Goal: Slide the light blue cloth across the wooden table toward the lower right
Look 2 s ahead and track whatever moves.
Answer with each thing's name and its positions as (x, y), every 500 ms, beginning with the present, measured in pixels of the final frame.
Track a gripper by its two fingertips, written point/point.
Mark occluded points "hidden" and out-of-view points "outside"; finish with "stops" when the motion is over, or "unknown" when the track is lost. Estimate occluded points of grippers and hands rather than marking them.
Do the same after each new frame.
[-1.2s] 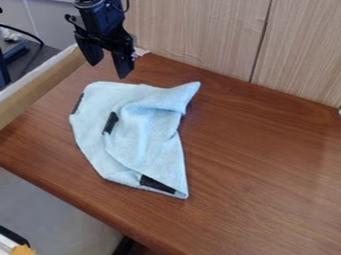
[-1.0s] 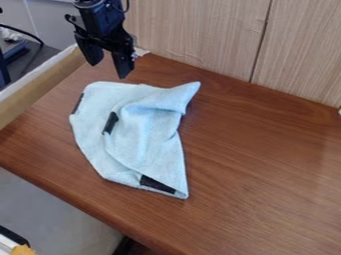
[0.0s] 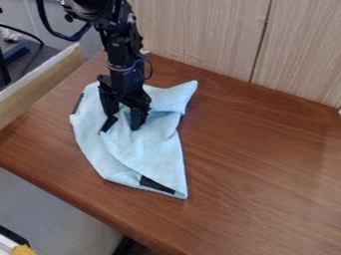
light blue cloth: (135, 134) (153, 137) (179, 150) (208, 173) (208, 173)
black robot gripper: (111, 116)/(135, 129) (130, 116)/(154, 131) (157, 124)/(179, 142) (186, 141)/(207, 163) (185, 141)/(206, 166)

